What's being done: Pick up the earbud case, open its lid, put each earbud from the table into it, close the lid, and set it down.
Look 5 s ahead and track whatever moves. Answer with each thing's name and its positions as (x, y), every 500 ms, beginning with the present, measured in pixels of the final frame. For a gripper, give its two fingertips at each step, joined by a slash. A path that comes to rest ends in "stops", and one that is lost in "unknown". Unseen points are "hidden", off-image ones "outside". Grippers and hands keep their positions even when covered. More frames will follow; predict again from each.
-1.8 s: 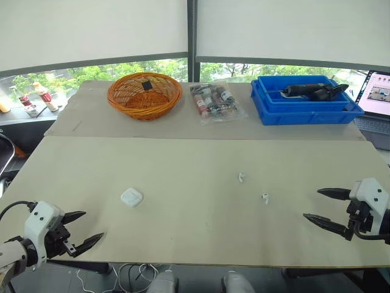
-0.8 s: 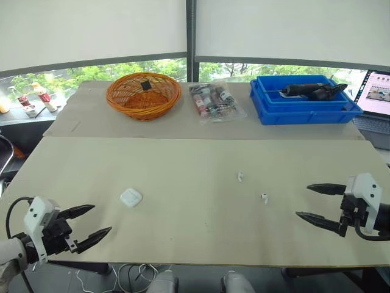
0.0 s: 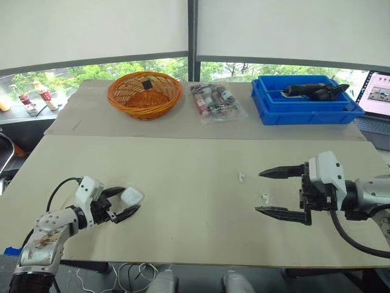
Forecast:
white earbud case: (132, 197) (133, 195) (159, 194) (186, 194) (207, 193) (207, 192) (214, 199) (217, 203) stops
left gripper: (126, 189)/(141, 205) (130, 186)/(143, 199) (159, 184)/(167, 202) (188, 182)/(192, 206) (211, 180)/(211, 208) (210, 176)/(214, 208) (201, 182)/(206, 213) (203, 188)/(208, 214) (209, 190)/(214, 213) (211, 193)/(214, 214) (212, 196)/(214, 213)
right gripper: (258, 175)/(255, 208) (253, 178)/(251, 212) (237, 184)/(232, 209) (220, 190)/(214, 207) (207, 195)/(199, 205) (206, 195)/(201, 202) (214, 197)/(212, 207) (218, 198)/(217, 210) stops

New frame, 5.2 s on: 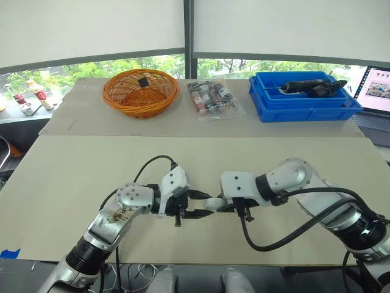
white earbud case: (215, 204) (213, 204) (212, 195) (214, 197) (213, 195) (197, 173) (186, 162) (186, 163) (187, 165) (188, 167) (189, 172)
left gripper: (213, 197)/(214, 212) (209, 199)/(213, 209) (207, 192)/(213, 201) (208, 196)/(214, 206) (206, 195)/(212, 205) (191, 176)/(199, 183) (181, 166)/(190, 171) (181, 167)/(190, 172) (182, 169)/(190, 175) (183, 170)/(191, 176) (183, 175)/(191, 181)
right gripper: (216, 198)/(216, 211) (218, 193)/(221, 215) (218, 179)/(219, 211) (219, 173)/(218, 204) (230, 169)/(226, 199) (282, 180)/(268, 205) (338, 206)/(313, 221) (318, 197)/(294, 210) (277, 182)/(256, 191) (245, 170)/(227, 177) (243, 173)/(238, 176)

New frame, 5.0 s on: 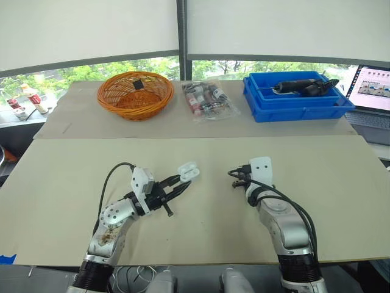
white earbud case: (189, 172) (189, 175) (188, 179) (188, 182) (188, 184) (190, 185) (190, 186) (193, 178) (197, 161) (199, 154) (199, 157)
white earbud: hidden (225, 191) (274, 222) (294, 234) (296, 237) (296, 237) (292, 235) (266, 208) hidden hidden hidden
left gripper: (183, 175)/(191, 181) (183, 178)/(192, 184) (182, 183)/(191, 189) (182, 186)/(191, 191) (182, 187)/(191, 193) (184, 189)/(193, 194) (184, 189)/(193, 195) (187, 182)/(196, 188) (193, 165)/(202, 171) (196, 159)/(205, 164) (196, 162)/(204, 168)
right gripper: (243, 173)/(238, 176) (224, 187)/(221, 193) (270, 219)/(271, 226) (286, 230)/(290, 241) (289, 219)/(298, 242) (284, 222)/(294, 245) (286, 229)/(291, 240) (264, 203)/(264, 212) (218, 164)/(216, 168) (199, 148)/(197, 150) (196, 152)/(193, 155)

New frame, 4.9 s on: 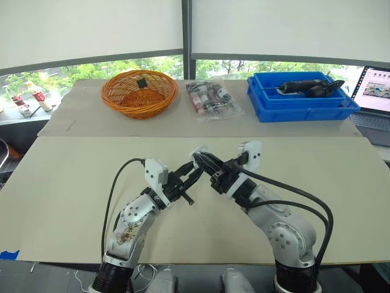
white earbud case: (199, 157) (200, 159) (198, 160) (197, 162) (196, 163) (197, 165) (197, 167) (196, 169) (195, 172) (194, 175) (194, 176)
white earbud: hidden hidden hidden hidden (193, 167) (194, 169) (195, 171) (194, 173) (193, 176) (192, 179) (192, 181)
white earbud: hidden hidden hidden hidden (265, 198) (265, 198) (265, 198) (270, 205) (279, 217) (288, 228) (295, 235)
left gripper: (196, 161)/(204, 168) (196, 163)/(204, 170) (194, 164)/(203, 170) (192, 165)/(202, 171) (191, 167)/(200, 172) (192, 168)/(201, 173) (192, 170)/(201, 175) (191, 173)/(201, 177) (190, 176)/(200, 180) (189, 179)/(199, 183) (189, 181)/(199, 185)
right gripper: (196, 152)/(193, 154) (194, 154)/(191, 157) (239, 174)/(229, 181) (285, 194)/(266, 204) (330, 214)/(304, 227) (289, 196)/(264, 204) (272, 191)/(253, 194) (273, 200)/(263, 202) (278, 212)/(273, 217) (282, 225)/(283, 232) (285, 226)/(292, 242)

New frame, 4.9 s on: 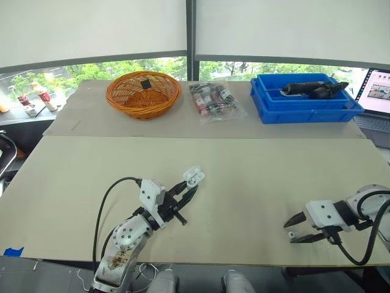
white earbud case: (194, 176) (195, 176) (196, 176) (196, 174) (199, 172) (204, 168) (206, 168) (205, 169) (207, 170) (232, 197) (243, 204)
white earbud: (191, 181) (193, 181) (193, 180) (194, 179) (196, 176) (202, 173) (203, 172) (203, 173) (204, 174) (227, 200) hidden
white earbud: (294, 235) (296, 236) (296, 236) (285, 229) (257, 207) (215, 166) (210, 160) (210, 164) (211, 170) (238, 198) hidden
left gripper: (189, 181)/(199, 185) (190, 181)/(199, 185) (191, 180)/(200, 184) (191, 179)/(201, 183) (194, 176)/(204, 180) (199, 173)/(209, 177) (200, 172)/(210, 177) (200, 173)/(210, 178) (201, 174)/(211, 178) (224, 197)/(232, 206) (235, 200)/(243, 211)
right gripper: (283, 226)/(290, 242) (291, 223)/(298, 239) (289, 228)/(294, 240) (279, 223)/(283, 233) (254, 201)/(254, 210) (213, 160)/(210, 168) (211, 154)/(206, 161) (210, 159)/(207, 167) (216, 159)/(208, 173) (258, 152)/(253, 162) (243, 192)/(241, 194)

